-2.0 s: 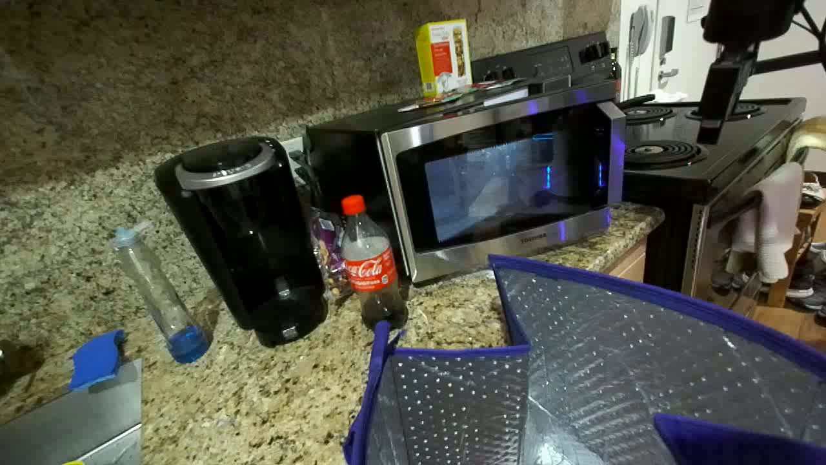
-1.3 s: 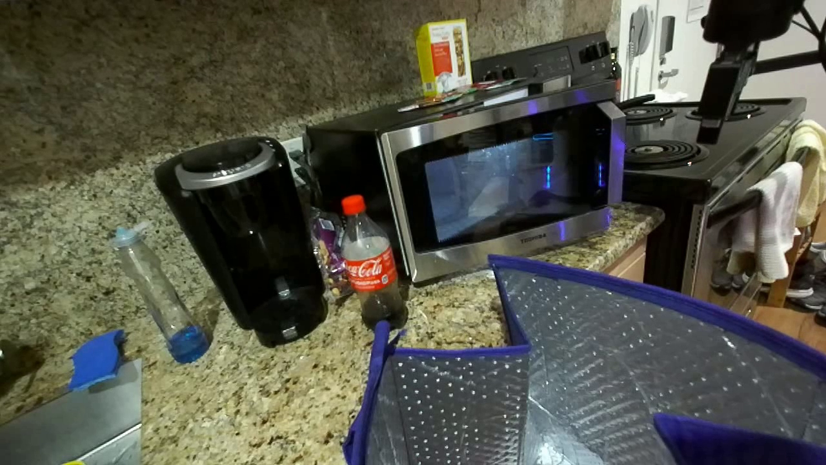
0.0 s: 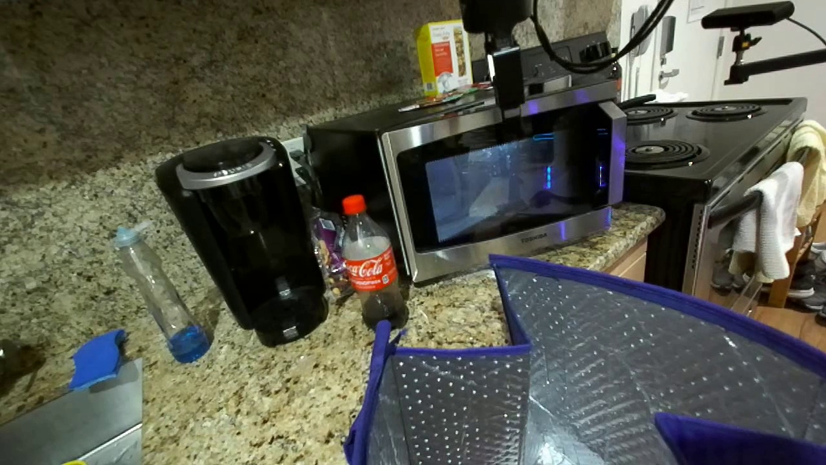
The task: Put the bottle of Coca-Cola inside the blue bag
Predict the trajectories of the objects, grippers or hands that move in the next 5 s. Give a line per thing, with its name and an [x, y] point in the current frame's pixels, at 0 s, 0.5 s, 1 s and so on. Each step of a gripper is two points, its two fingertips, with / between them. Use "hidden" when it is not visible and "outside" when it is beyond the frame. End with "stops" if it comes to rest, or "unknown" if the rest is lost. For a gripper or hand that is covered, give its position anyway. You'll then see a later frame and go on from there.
Coca-Cola bottle: [372, 266] [372, 266] [372, 266] [372, 266] [372, 266] [371, 266] [370, 265] [365, 254] [362, 244] [365, 235] [378, 235]
robot gripper: [514, 134]/[527, 124] [470, 166]/[469, 151] [426, 199]/[411, 179] [384, 228]/[356, 204] [370, 221]/[341, 199] [376, 224]/[347, 203] [367, 222]/[353, 210] [363, 209]/[349, 197] [360, 195]/[346, 183] [360, 177]/[347, 163] [371, 171]/[361, 154]

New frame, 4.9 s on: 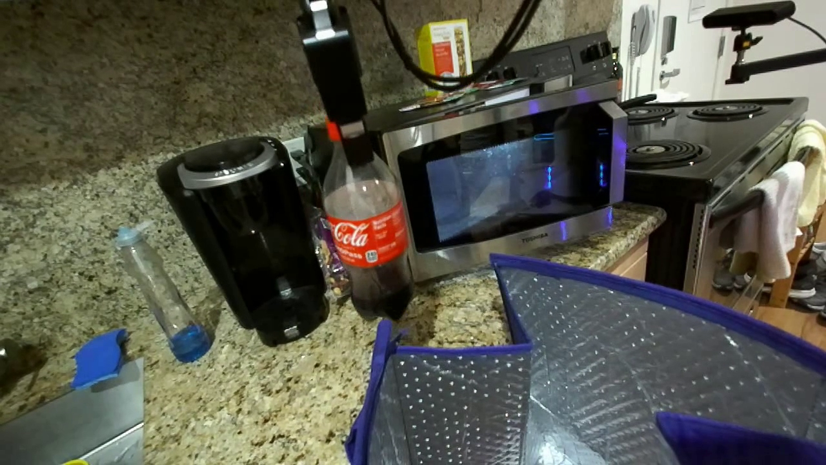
Coca-Cola bottle: [368, 229] [423, 228] [544, 129] [609, 72] [505, 158] [496, 176] [497, 196] [468, 266] [470, 356] [526, 438] [510, 450]
robot gripper: [360, 164]/[347, 149] [394, 185]/[390, 165] outside outside [534, 83]/[507, 68] [526, 97]/[497, 79] [531, 112]/[498, 90] [495, 185]/[463, 158] [492, 294]/[464, 265] [541, 411]/[513, 380] [533, 440]/[507, 411]

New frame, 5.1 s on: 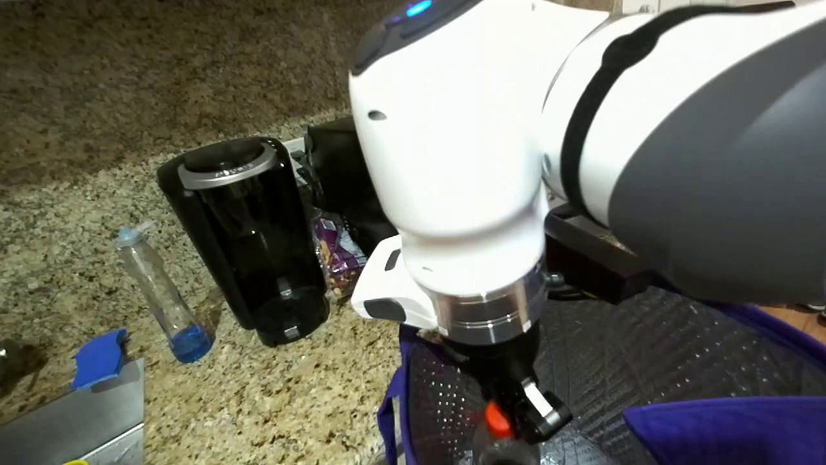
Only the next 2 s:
Coca-Cola bottle: [505, 451] [514, 458] [519, 456] [524, 453] [528, 451]

